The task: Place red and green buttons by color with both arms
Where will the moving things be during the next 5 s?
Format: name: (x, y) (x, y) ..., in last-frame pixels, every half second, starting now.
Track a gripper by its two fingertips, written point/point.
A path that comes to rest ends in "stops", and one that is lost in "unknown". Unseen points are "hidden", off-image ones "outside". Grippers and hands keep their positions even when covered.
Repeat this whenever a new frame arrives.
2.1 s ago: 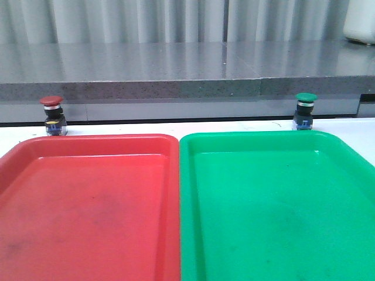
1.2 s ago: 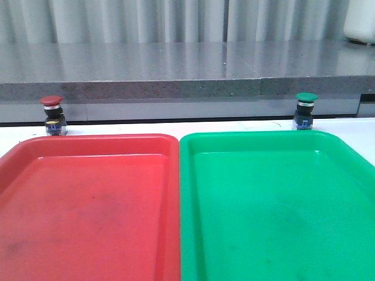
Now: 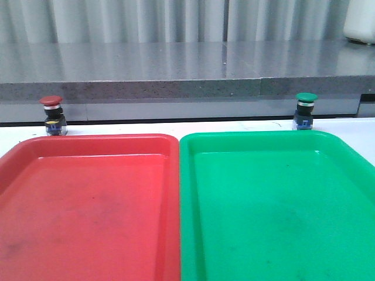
red push button: (54, 116) (54, 116) (54, 116) (54, 116) (54, 116) (54, 116) (52, 103) (35, 63) (20, 75) (43, 137) (60, 183)
robot's left gripper: outside outside outside outside/(1, 30) (23, 90)/(59, 90) (41, 108)/(70, 108) (47, 109)/(64, 110) (22, 38)/(42, 36) (9, 78)/(34, 76) (48, 147)/(71, 148) (59, 177)/(83, 178)

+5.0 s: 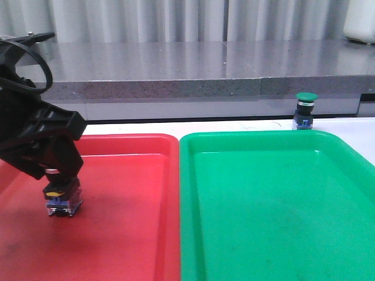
green push button: (304, 112) (304, 112) (304, 112) (304, 112) (304, 112) (304, 112) (304, 112) (304, 112) (306, 111) (317, 88) (321, 62)
robot's left gripper: (59, 177)/(82, 178) (56, 152)/(88, 152) outside outside outside stops
robot's right gripper: outside outside outside outside outside outside (333, 50)/outside (295, 89)/(329, 89) (295, 111)/(313, 112) (299, 88)/(318, 89) (297, 46)/(319, 45)

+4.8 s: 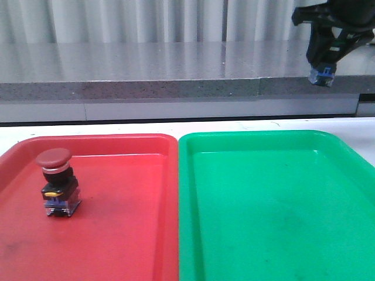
green push button: (326, 63) (316, 60) (320, 108) (312, 146) (300, 168) (296, 176) stops
robot's right gripper: (309, 60)/(329, 60) (287, 52)/(310, 50) (299, 113)/(323, 106) (279, 143)/(300, 134) (273, 172)/(292, 162) (269, 180)/(291, 168) (270, 153)/(299, 140) (317, 54)/(356, 47) outside outside outside

